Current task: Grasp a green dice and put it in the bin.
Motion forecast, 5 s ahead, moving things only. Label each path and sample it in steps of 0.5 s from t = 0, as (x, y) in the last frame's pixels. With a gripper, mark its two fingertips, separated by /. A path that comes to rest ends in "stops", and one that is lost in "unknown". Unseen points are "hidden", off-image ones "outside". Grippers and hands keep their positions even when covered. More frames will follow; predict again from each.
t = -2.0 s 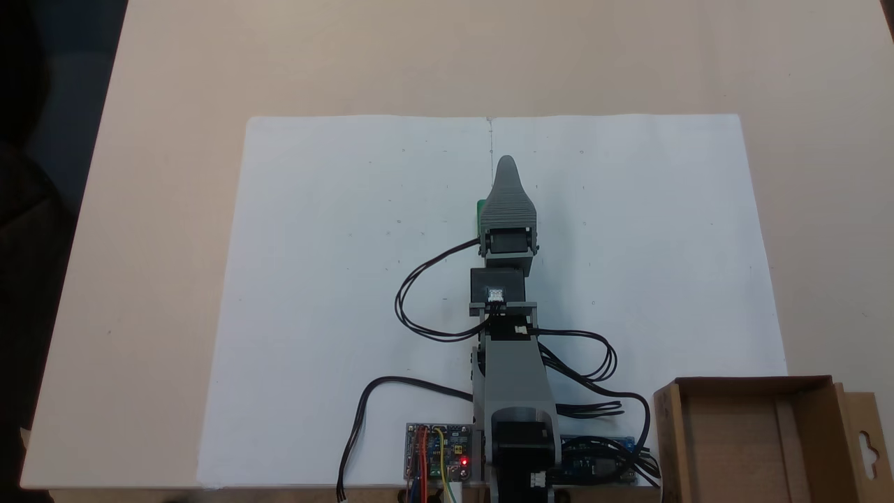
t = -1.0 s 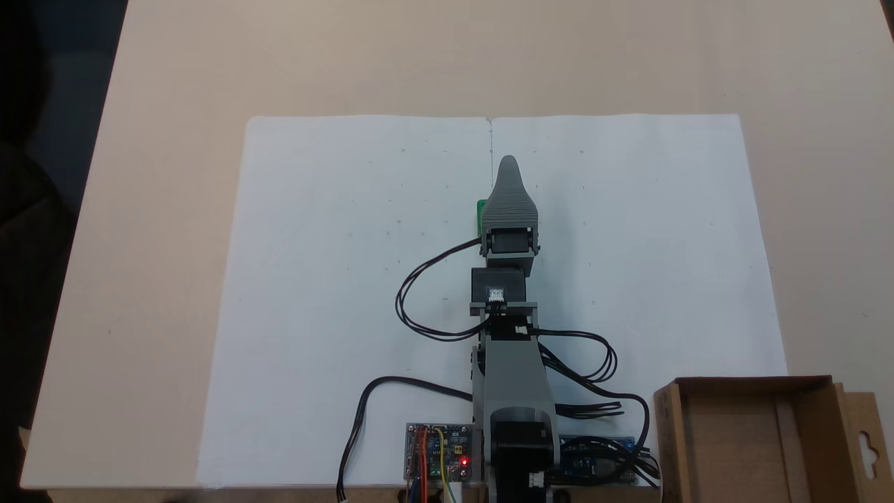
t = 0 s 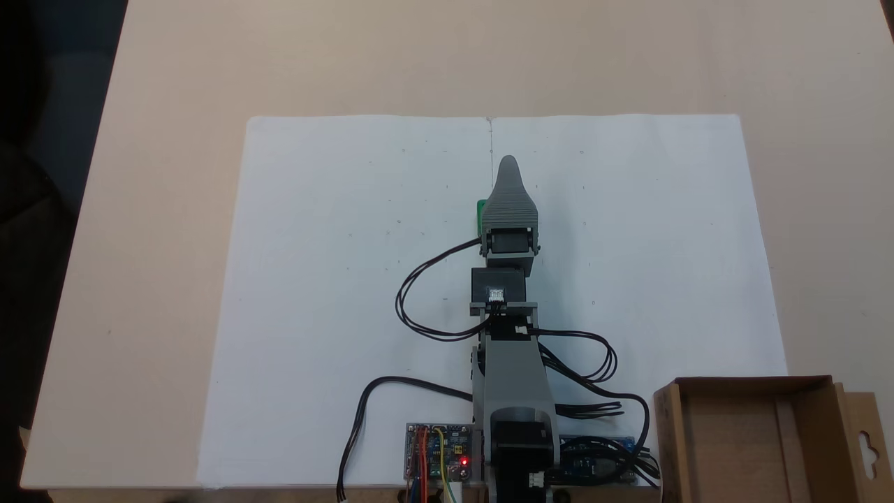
gripper: (510, 159)/(503, 179) (510, 159)/(503, 178) (509, 159)/(503, 177) (507, 125)/(502, 158) (500, 126)/(497, 171) (494, 167)/(490, 212) (488, 165)/(484, 208) (486, 171)/(482, 211) (487, 179)/(484, 218) stops

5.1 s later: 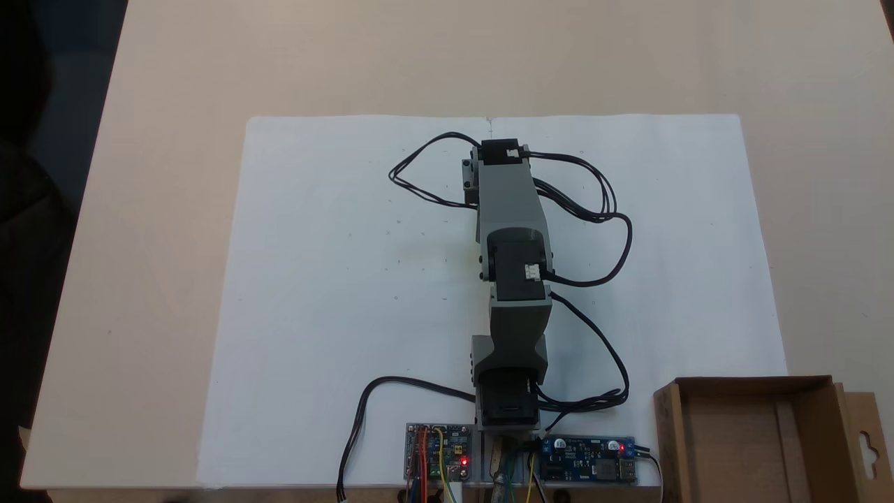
green dice: hidden (496, 220) (494, 221) hidden hidden hidden hidden (775, 468) (758, 492) stops
gripper: (491, 181)/(488, 219) (492, 193)/(489, 220) (499, 190)/(496, 211) (644, 135)/(627, 157) (780, 219)/(751, 233) (862, 409)/(825, 410) (837, 450)/(801, 451) (859, 449)/(797, 451) outside/(851, 351) (792, 97)/(742, 138) (537, 94)/(523, 144)

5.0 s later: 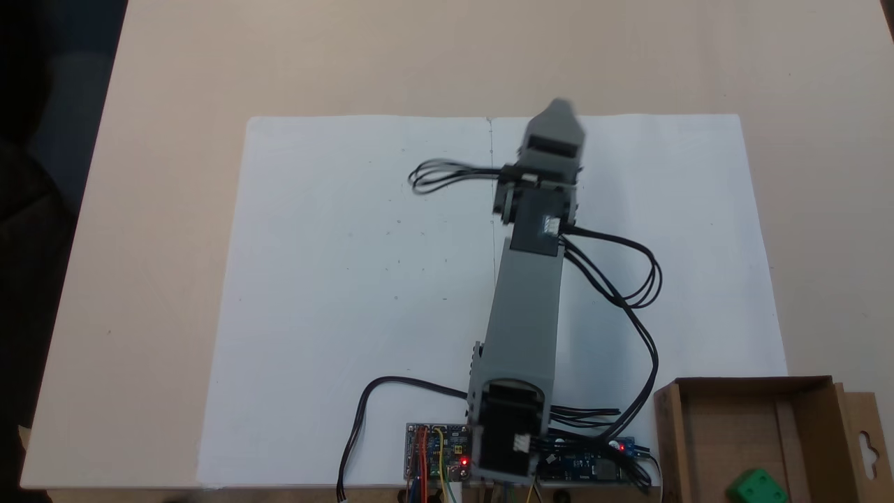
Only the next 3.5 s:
gripper: (548, 88)/(532, 139) (505, 199)/(497, 242) (508, 182)/(499, 217) (513, 165)/(502, 192) (520, 157)/(508, 176) (523, 157)/(510, 172) (528, 157)/(516, 172) (517, 157)/(505, 172)

